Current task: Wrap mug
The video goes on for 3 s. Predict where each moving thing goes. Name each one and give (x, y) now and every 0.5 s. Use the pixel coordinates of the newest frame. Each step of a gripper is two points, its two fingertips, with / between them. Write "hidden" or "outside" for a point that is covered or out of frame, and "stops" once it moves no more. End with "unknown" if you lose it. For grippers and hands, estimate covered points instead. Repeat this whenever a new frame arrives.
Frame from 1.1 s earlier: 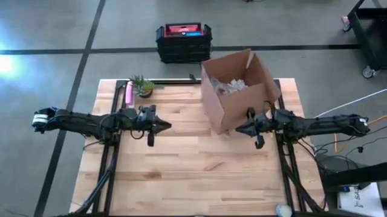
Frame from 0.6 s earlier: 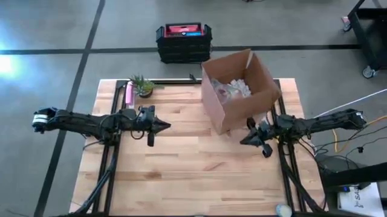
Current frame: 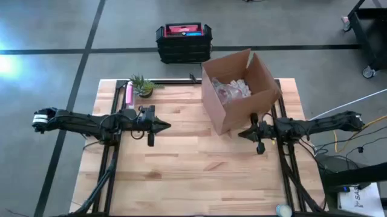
left gripper: (171, 125)/(171, 126) (166, 126)/(166, 127) (160, 126)/(160, 128) (157, 126)/(157, 128) (156, 126)/(156, 128) (157, 128)/(157, 130) (158, 129)/(158, 131)

